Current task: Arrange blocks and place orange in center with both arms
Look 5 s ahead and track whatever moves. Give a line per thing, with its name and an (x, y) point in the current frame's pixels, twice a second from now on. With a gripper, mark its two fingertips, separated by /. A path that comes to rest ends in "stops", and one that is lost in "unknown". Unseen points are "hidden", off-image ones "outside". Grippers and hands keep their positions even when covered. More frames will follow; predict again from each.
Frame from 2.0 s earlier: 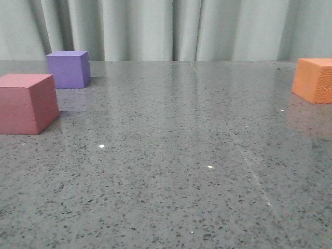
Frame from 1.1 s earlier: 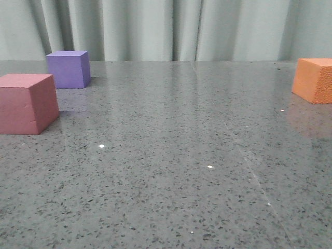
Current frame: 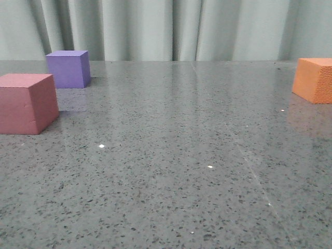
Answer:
orange foam block: (322, 80) (322, 80) (322, 80) (322, 80) (322, 80) (322, 80) (322, 80) (321, 69) (287, 53) (201, 52) (157, 68)
right gripper: outside outside outside outside (329, 17)/(331, 18) (308, 53)/(331, 54) (298, 88)/(331, 88) (303, 81)/(331, 81) (268, 63)/(299, 63) (178, 60)/(218, 61) (134, 77)/(176, 78)

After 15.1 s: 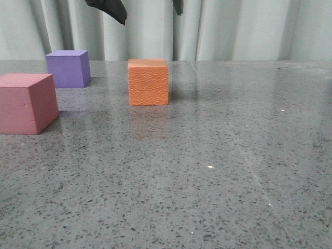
orange foam block: (148, 82) (148, 82) (149, 82) (145, 76) (100, 55) (45, 31) (41, 49) (49, 76) (51, 80) stops
left gripper: (125, 25)/(179, 15) (126, 66)/(180, 62) (119, 83)/(174, 82) (125, 77)/(166, 82) (83, 56)/(122, 61) (29, 34)/(69, 37) (25, 52)/(63, 54) (33, 79)/(70, 81) (35, 84)/(71, 86) (32, 83)/(73, 85) (22, 78)/(76, 80)

